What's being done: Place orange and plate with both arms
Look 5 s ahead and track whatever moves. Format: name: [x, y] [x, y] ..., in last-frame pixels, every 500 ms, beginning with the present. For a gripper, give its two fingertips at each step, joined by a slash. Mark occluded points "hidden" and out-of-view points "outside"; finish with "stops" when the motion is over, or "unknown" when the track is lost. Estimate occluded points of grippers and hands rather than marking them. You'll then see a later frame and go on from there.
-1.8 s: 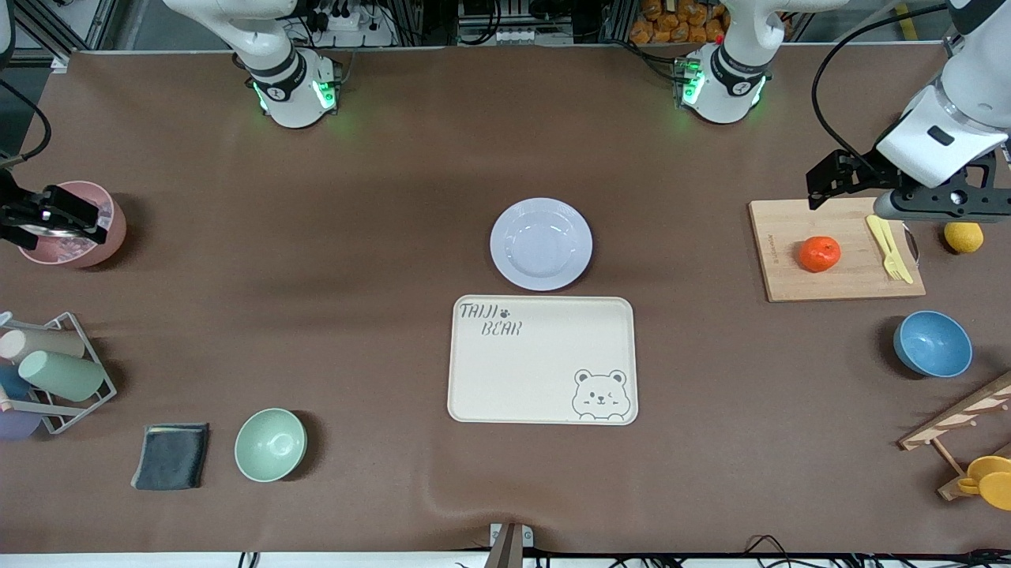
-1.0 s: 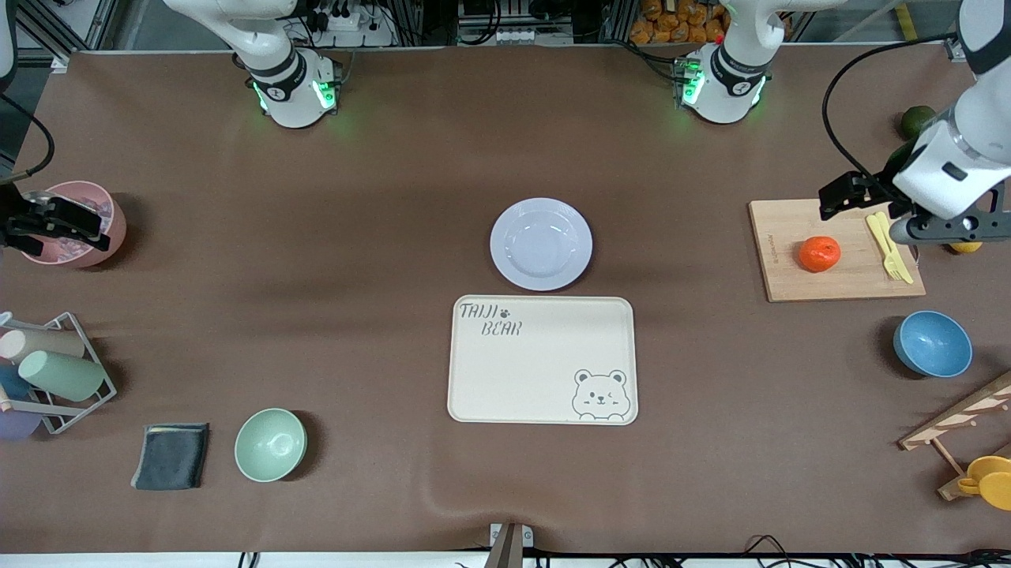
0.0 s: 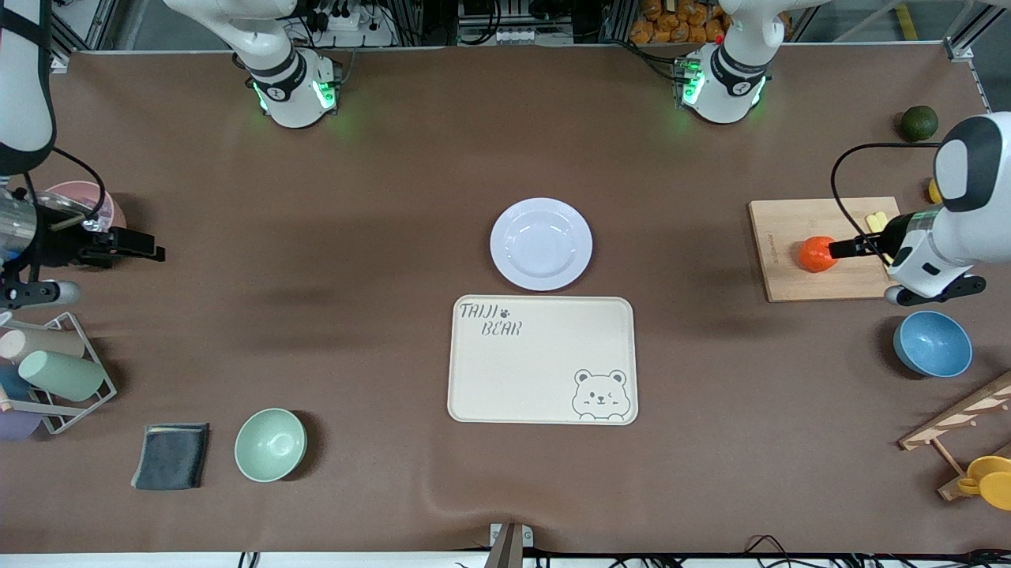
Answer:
orange: [818, 254] [818, 254] [818, 254] [815, 254] [800, 252] [785, 250] [730, 244] hidden hidden hidden [544, 241]
robot's left gripper: [832, 250]/[880, 240] [814, 256]/[858, 252] [801, 249]/[844, 248] [800, 250]/[842, 251] [796, 254]/[827, 255] [799, 255]/[833, 256] [714, 244]/[749, 241] [609, 238]/[642, 231] [544, 237]/[575, 229] [524, 233]/[553, 226] [519, 239]/[557, 228]
robot's right gripper: [112, 261]/[161, 255] [152, 270]/[193, 265] [213, 269]/[244, 268] [259, 267]/[281, 271] [291, 265]/[311, 270] [303, 264]/[320, 269] [309, 265]/[326, 267] [318, 269]/[336, 271] [320, 269]/[339, 270] [333, 272]/[350, 273] [347, 270]/[363, 271]

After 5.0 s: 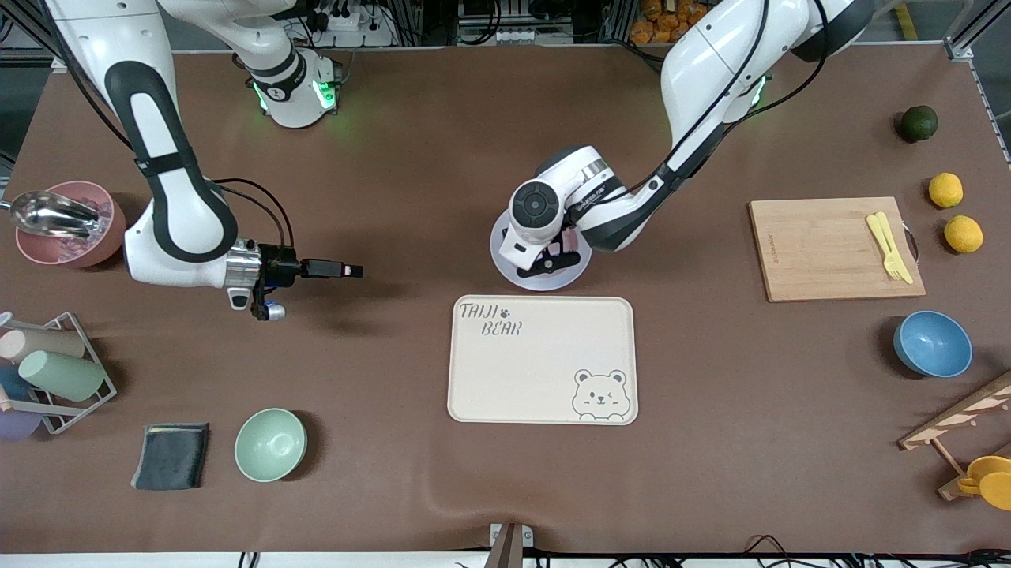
orange: [545, 241] [538, 240] [536, 240] [536, 240] [536, 240] [536, 240] [536, 240] [536, 240] [541, 260] [564, 268] [568, 280]
pale lavender plate: [540, 243] [540, 243] [540, 243] [540, 243] [540, 243] [540, 243] [540, 243] [540, 243] [545, 246] [553, 252] [561, 260]
robot's left gripper: [520, 238]/[557, 227] [542, 271]/[582, 255] [630, 296]/[673, 278] [698, 309]/[744, 295] [751, 294]/[803, 287] [798, 264]/[855, 261] [796, 219]/[857, 220] [810, 201]/[874, 206] [820, 199]/[884, 203] [817, 199]/[881, 203] [814, 206]/[879, 210]
robot's right gripper: [346, 270]/[362, 271] [369, 269]/[384, 269] [412, 264]/[424, 265] [448, 262]/[460, 259] [462, 262]/[473, 259] [478, 256]/[488, 254] [484, 255]/[494, 253] [493, 252]/[500, 250] [501, 251]/[502, 251] [510, 253]/[511, 253] [517, 256]/[517, 256]

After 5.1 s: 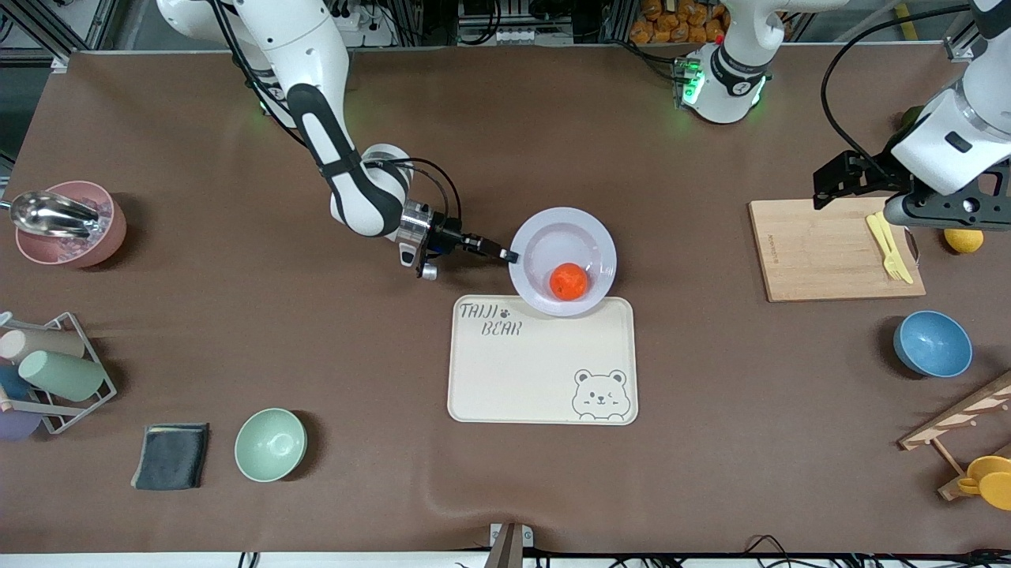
orange: [569, 282] [560, 328] [561, 357] [562, 356] [557, 360] stops
pale lavender plate: [562, 262] [557, 306] [551, 340] [545, 351] stops
robot's right gripper: [518, 258]/[518, 258] [511, 293]/[512, 293] [507, 331]/[507, 331] [494, 341]/[498, 342] [483, 335]/[492, 339] [457, 340]/[471, 347] [393, 343]/[409, 351] [312, 346]/[331, 351] [240, 342]/[262, 341] [192, 313]/[237, 303] [151, 306]/[204, 293]

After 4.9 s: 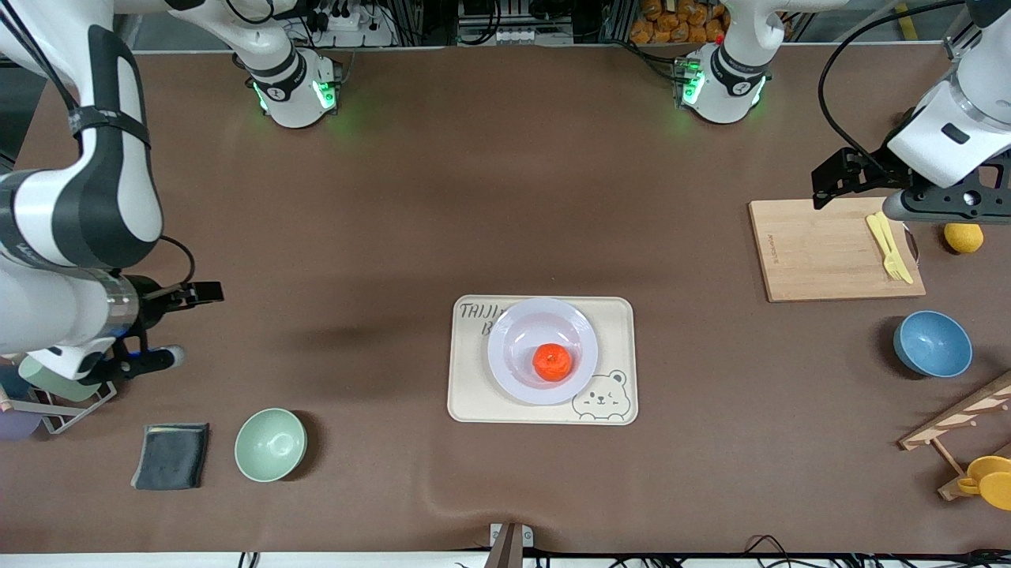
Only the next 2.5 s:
robot's right gripper: [163, 306]/[216, 294] [118, 301]/[173, 289] [103, 284]/[160, 273] [131, 259]/[186, 252] [67, 254]/[129, 246] [58, 251]/[121, 243]

